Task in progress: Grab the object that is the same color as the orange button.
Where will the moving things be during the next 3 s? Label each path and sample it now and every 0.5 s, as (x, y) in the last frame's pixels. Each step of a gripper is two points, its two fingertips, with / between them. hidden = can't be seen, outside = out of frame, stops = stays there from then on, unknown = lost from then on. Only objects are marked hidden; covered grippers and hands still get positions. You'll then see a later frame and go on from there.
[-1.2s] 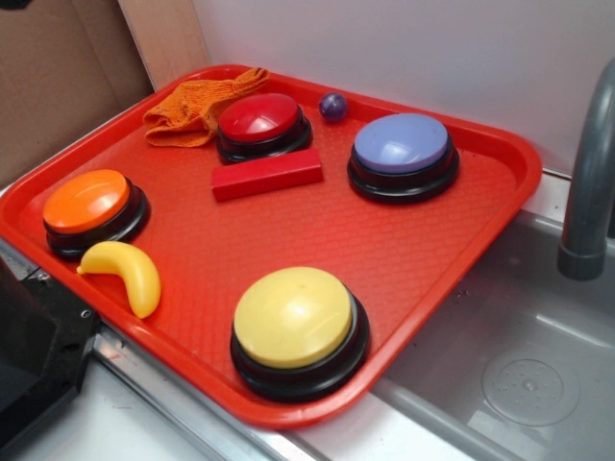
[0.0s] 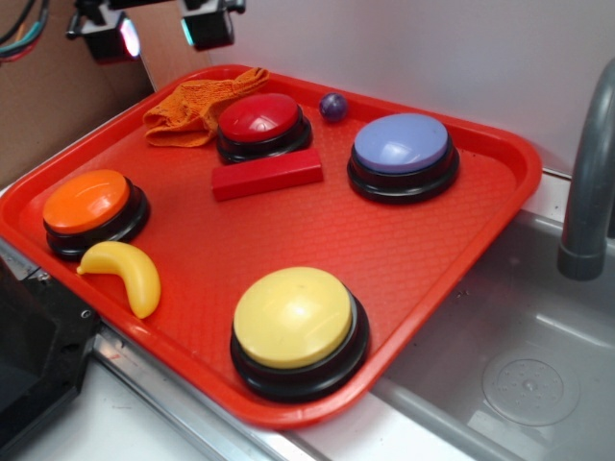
orange cloth: (197, 109) (197, 109) (198, 112) (198, 113) (198, 103) (198, 90) (198, 77)
robot's right gripper: (133, 62)/(208, 48) (176, 83)/(234, 60) (187, 116)/(240, 94) (198, 123)/(240, 103) (199, 118)/(227, 106) (201, 116)/(221, 110) (213, 78)/(234, 76)

